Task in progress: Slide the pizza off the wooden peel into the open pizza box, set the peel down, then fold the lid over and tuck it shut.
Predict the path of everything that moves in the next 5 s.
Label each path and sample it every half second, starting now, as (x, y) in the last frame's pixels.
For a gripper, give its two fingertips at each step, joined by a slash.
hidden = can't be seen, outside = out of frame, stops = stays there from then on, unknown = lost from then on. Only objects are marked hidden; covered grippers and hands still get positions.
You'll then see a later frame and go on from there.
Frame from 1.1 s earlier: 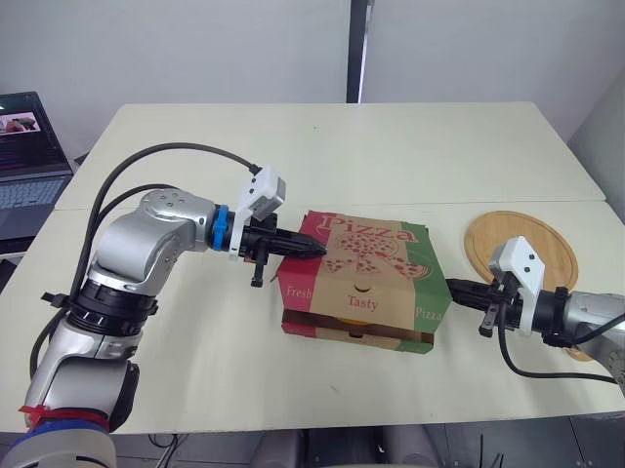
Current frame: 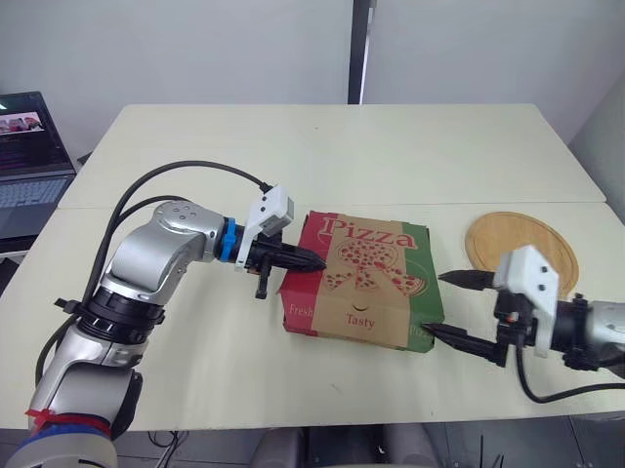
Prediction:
left gripper: (325, 262)/(324, 267) (328, 274)/(327, 278) (331, 285)/(330, 289) (306, 278)/(305, 282) (273, 267)/(272, 270) (274, 265)/(273, 269) (282, 265)/(281, 269) (295, 267)/(294, 270) (308, 268)/(307, 272) (309, 271)/(308, 275) (297, 268)/(297, 272)
right gripper: (437, 277)/(422, 326) (433, 280)/(414, 327) (428, 283)/(407, 329) (412, 286)/(398, 315) (392, 288)/(389, 296) (388, 290)/(387, 294) (386, 291)/(385, 295) (386, 291)/(385, 295) (387, 290)/(386, 293) (388, 287)/(387, 291) (403, 274)/(402, 278)

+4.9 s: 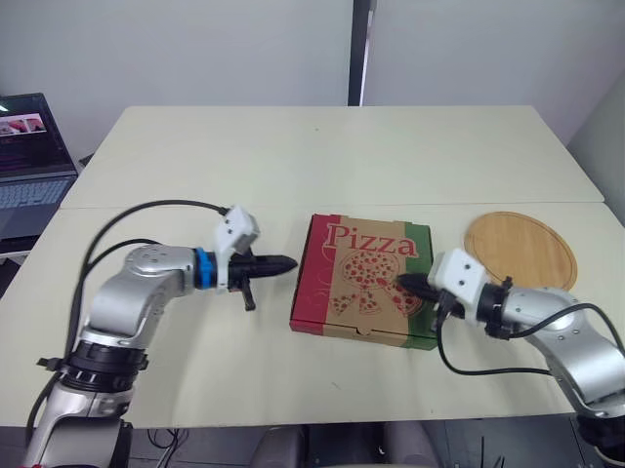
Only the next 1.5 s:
left gripper: (297, 261)/(297, 265) (297, 293)/(297, 297) (289, 299)/(289, 302) (194, 299)/(196, 303)
right gripper: (397, 278)/(396, 282) (426, 258)/(424, 262) (438, 252)/(437, 256) (563, 255)/(561, 259)

